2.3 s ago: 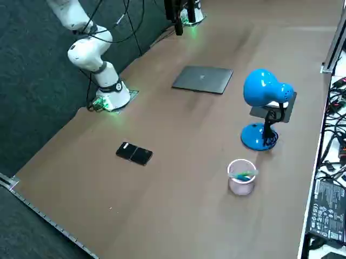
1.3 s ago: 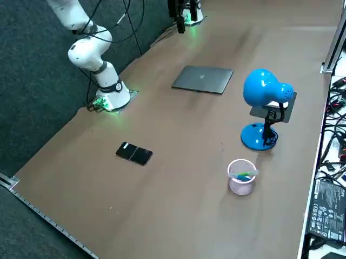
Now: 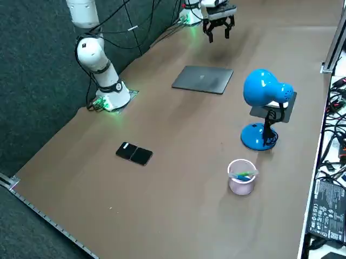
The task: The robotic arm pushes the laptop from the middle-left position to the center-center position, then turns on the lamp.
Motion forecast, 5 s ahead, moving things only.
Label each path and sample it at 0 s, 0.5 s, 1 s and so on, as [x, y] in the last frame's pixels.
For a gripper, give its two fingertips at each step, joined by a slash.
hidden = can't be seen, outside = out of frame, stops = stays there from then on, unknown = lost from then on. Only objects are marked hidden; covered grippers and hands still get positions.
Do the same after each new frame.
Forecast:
closed gray laptop: [203, 79] [203, 79] [203, 79] [203, 79] [203, 80] [200, 85] [197, 90] [194, 96] [190, 101] [188, 106] [186, 109]
black two-finger gripper: [211, 42]/[227, 38] [210, 49]/[226, 47] [210, 56]/[224, 56] [209, 63]/[222, 65] [207, 67]/[220, 68] [204, 71]/[217, 72] [202, 76]/[215, 78] [199, 82]/[212, 83] [196, 87]/[210, 88] [194, 90]/[207, 92] [193, 93]/[206, 95]

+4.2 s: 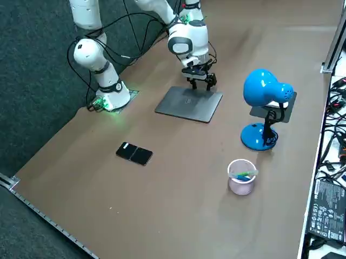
black two-finger gripper: [195, 89]/[208, 91] [193, 92]/[207, 94] [195, 93]/[209, 94] [203, 89]/[217, 89] [211, 86]/[226, 83] [223, 90]/[237, 86] [237, 99]/[249, 92] [250, 107]/[261, 99] [252, 112]/[260, 103] [253, 116]/[260, 108] [253, 119]/[258, 113]

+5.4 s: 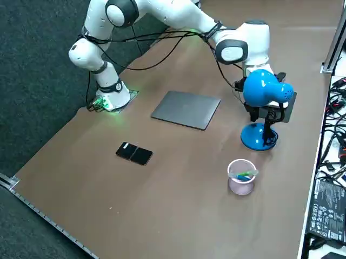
black two-finger gripper: [253, 121]/[256, 118] [253, 123]/[256, 120] [253, 125]/[256, 122] [254, 126]/[256, 124] [254, 127]/[256, 125] [254, 127]/[256, 125] [254, 126]/[256, 124] [253, 116]/[256, 113] [246, 89]/[254, 81] [234, 69]/[243, 59] [221, 50]/[231, 38]

